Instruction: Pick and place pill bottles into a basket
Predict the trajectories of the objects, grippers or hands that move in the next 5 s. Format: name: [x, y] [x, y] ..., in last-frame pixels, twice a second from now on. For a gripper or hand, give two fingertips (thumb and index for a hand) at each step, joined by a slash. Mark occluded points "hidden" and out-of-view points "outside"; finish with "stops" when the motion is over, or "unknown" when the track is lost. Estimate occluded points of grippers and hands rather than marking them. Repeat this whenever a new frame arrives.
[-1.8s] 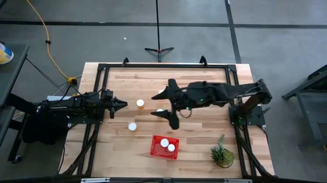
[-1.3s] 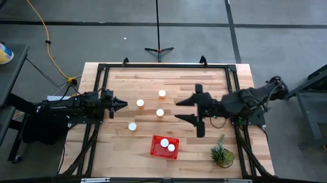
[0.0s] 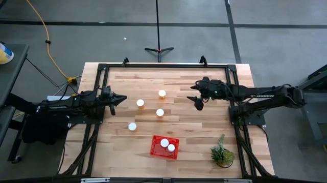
robot's right gripper: [187, 97]/[190, 88] [177, 101]/[179, 92] [170, 102]/[172, 93] [162, 96]/[165, 87] [160, 96]/[162, 87] [160, 99]/[162, 90] stops

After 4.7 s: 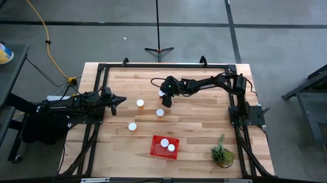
orange pill bottle with white cap: [162, 94] [162, 94] [162, 94] [161, 93] [156, 98] [151, 105] [151, 122] [154, 135] [155, 140] [155, 144] [155, 145]
robot's right gripper: [160, 97]/[162, 92] [160, 97]/[162, 92] [160, 96]/[162, 92] [159, 96]/[160, 91] [152, 100]/[153, 95] [149, 109]/[149, 103] [150, 126]/[150, 119] [152, 139]/[153, 132] [154, 145]/[155, 138] [154, 149]/[155, 142] [155, 150]/[156, 143]

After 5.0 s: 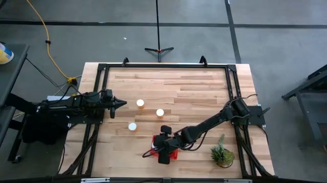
robot's right gripper: [155, 150]/[156, 143] [154, 152]/[155, 145] [154, 152]/[155, 146] [155, 152]/[156, 146] [155, 153]/[156, 147] [156, 154]/[157, 146] [156, 156]/[157, 147] [156, 156]/[157, 147] [156, 156]/[157, 147] [156, 156]/[156, 146] [154, 151]/[155, 141]

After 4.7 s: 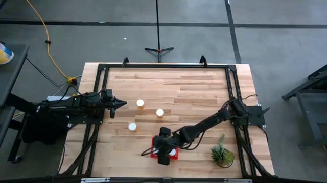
human hand: outside outside outside outside [21, 171]/[29, 173] [35, 169]/[41, 170] [36, 164]/[42, 166] [43, 163]/[49, 165] [48, 160]/[53, 162] [48, 157]/[52, 157] outside
robot's right gripper: [155, 154]/[156, 144] [152, 148]/[154, 138] [155, 129]/[158, 120] [158, 117]/[161, 107] stops

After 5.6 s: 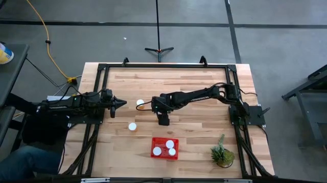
orange pill bottle with white cap: [159, 112] [159, 112] [159, 112] [158, 114] [158, 117] [158, 124] [159, 132] [159, 137] [158, 139] [159, 142] [159, 143]
robot's right gripper: [159, 116]/[160, 110] [159, 116]/[160, 110] [159, 116]/[160, 110] [157, 115]/[159, 109] [157, 121]/[158, 115] [158, 129]/[159, 122] [158, 140]/[158, 132] [157, 140]/[157, 133] [157, 141]/[157, 134] [159, 145]/[159, 138] [160, 146]/[160, 138]

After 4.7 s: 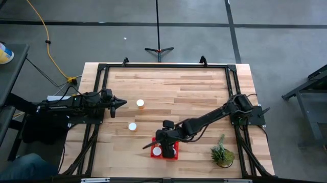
robot's right gripper: [160, 146]/[160, 139] [159, 146]/[160, 139] [160, 146]/[161, 139] [160, 146]/[160, 138] [160, 147]/[160, 138] [161, 149]/[161, 139] [158, 147]/[158, 137] [148, 128]/[150, 118] [168, 99]/[168, 92] [187, 90]/[188, 88] [191, 88]/[192, 86]

